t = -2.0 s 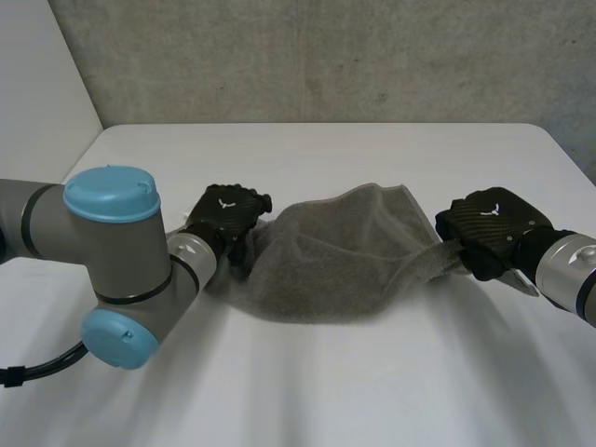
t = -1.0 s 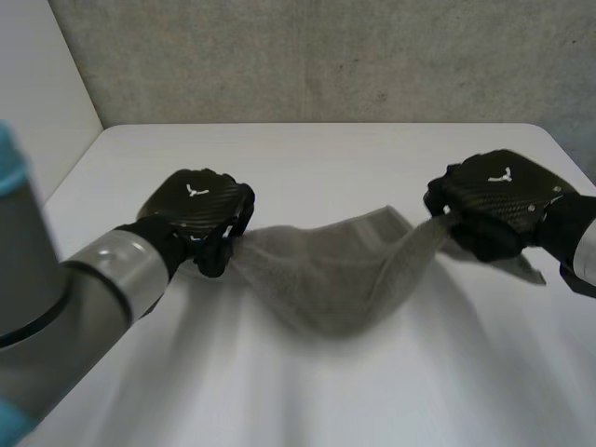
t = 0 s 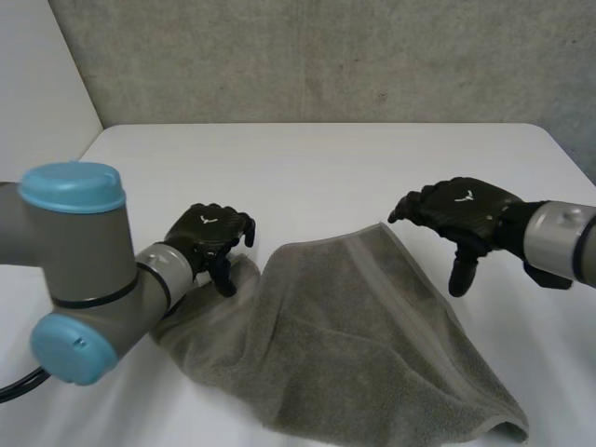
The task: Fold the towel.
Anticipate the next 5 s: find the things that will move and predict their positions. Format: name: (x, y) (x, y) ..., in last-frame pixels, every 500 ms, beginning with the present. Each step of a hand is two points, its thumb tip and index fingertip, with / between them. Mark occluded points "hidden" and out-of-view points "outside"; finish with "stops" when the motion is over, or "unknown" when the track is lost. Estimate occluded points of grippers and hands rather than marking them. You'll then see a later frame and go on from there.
grey towel: (337, 340) (337, 340) (337, 341) (337, 335) (328, 318) (305, 305) (287, 300) (274, 298) (274, 296) (272, 298) (269, 300)
left hand: (229, 291)/(250, 244) (229, 306)/(250, 252) (213, 314)/(232, 263) (201, 284)/(217, 243) (184, 225)/(193, 192) (147, 202)/(146, 168) (84, 212)/(82, 172) (47, 203)/(39, 158) (45, 199)/(36, 154) (55, 202)/(47, 159) (65, 205)/(59, 164)
right hand: (456, 291)/(392, 219) (387, 278)/(340, 215) (330, 289)/(296, 246) (330, 226)/(310, 205) (351, 170)/(328, 134) (359, 239)/(326, 184) (404, 252)/(380, 197) (401, 264)/(379, 212) (406, 247)/(391, 233) (424, 320)/(382, 283) (443, 394)/(372, 333)

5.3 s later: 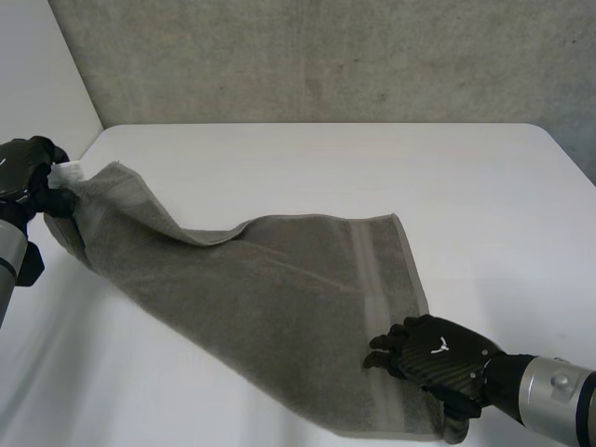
grey towel: (268, 302) (268, 302) (268, 301) (268, 300) (278, 263) (288, 227) (297, 201) (300, 218) (303, 235) (309, 243) (319, 238)
left hand: (71, 207)/(65, 168) (73, 209)/(67, 170) (75, 211)/(68, 172) (75, 211)/(69, 173) (70, 175)/(65, 132) (65, 139)/(62, 91) (68, 116)/(65, 63) (100, 148)/(95, 89) (132, 179)/(125, 116) (155, 203)/(149, 140) (162, 214)/(164, 161)
right hand: (453, 438)/(367, 363) (447, 435)/(362, 368) (442, 424)/(364, 365) (440, 401)/(376, 348) (466, 301)/(414, 257) (493, 200)/(451, 166) (510, 124)/(478, 98) (490, 147)/(463, 121) (470, 170)/(449, 144) (461, 180)/(442, 154) (467, 170)/(449, 145)

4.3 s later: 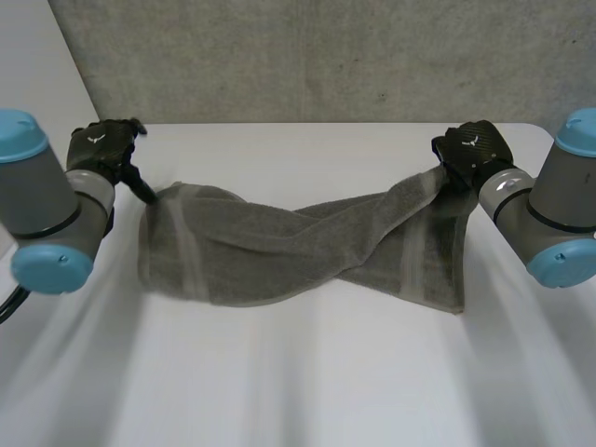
grey towel: (305, 245) (315, 240) (325, 234) (335, 229) (307, 192) (303, 102) (298, 222) (307, 250) stops
left hand: (152, 198)/(143, 131) (159, 209)/(158, 153) (166, 220)/(173, 174) (173, 231)/(188, 196) (95, 124)/(103, 88) (110, 35)/(117, 7) (167, 236)/(181, 205) (155, 279)/(178, 251) (156, 260)/(172, 207) (155, 263)/(178, 212) (173, 314)/(199, 257)
right hand: (458, 184)/(440, 158) (464, 174)/(446, 149) (471, 165)/(453, 139) (477, 155)/(459, 129) (533, 122)/(506, 92) (486, 35)/(470, 5) (452, 254)/(421, 224) (486, 269)/(464, 248) (479, 287)/(454, 264) (476, 292)/(452, 270) (469, 296)/(445, 276)

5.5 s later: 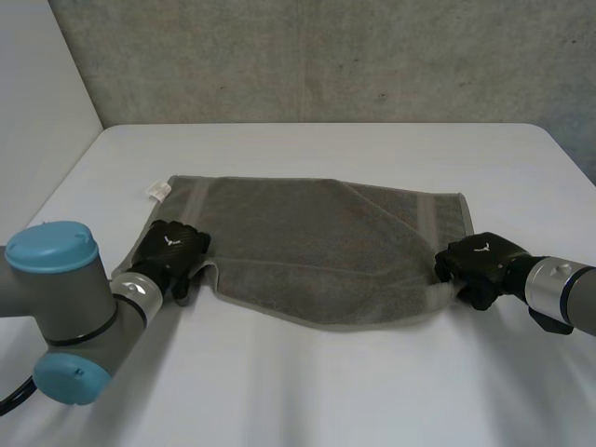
grey towel: (307, 250) (307, 250) (305, 250) (309, 261) (313, 273) (317, 275) (323, 262) (324, 258) stops
left hand: (181, 300)/(204, 250) (172, 287)/(187, 242) (129, 264)/(145, 222) (117, 276)/(135, 237) (105, 287)/(125, 253) (115, 276)/(133, 246) (156, 232)/(167, 206) (172, 217)/(181, 184) (176, 229)/(185, 172) (176, 240)/(191, 176) (173, 256)/(195, 191)
right hand: (468, 298)/(443, 277) (467, 299)/(442, 278) (466, 299)/(441, 278) (486, 301)/(459, 280) (506, 303)/(476, 282) (508, 294)/(481, 272) (485, 270)/(467, 243) (485, 270)/(467, 236) (487, 276)/(462, 222) (493, 276)/(462, 218) (499, 284)/(465, 229)

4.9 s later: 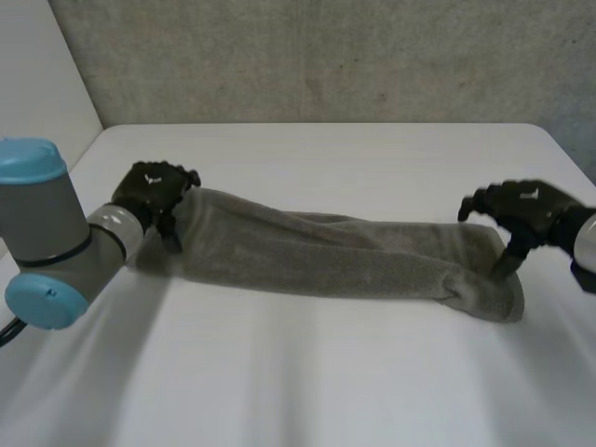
grey towel: (326, 254) (326, 254) (331, 254) (335, 250) (366, 265) (396, 280) (383, 288) (356, 293) (355, 293) (354, 291) (328, 294)
left hand: (175, 249)/(197, 183) (164, 284)/(190, 227) (164, 286)/(186, 236) (159, 270)/(178, 236) (142, 265)/(162, 213) (124, 260)/(147, 190) (132, 248)/(152, 167) (203, 277)/(225, 199) (293, 301)/(317, 223) (272, 320)/(278, 250) (229, 296)/(239, 219)
right hand: (498, 275)/(463, 217) (503, 319)/(476, 276) (515, 308)/(490, 265) (521, 289)/(500, 257) (550, 257)/(532, 224) (579, 226)/(564, 190) (472, 222)/(442, 186) (318, 337)/(273, 290) (445, 309)/(395, 239) (463, 330)/(432, 289) (365, 296)/(329, 252)

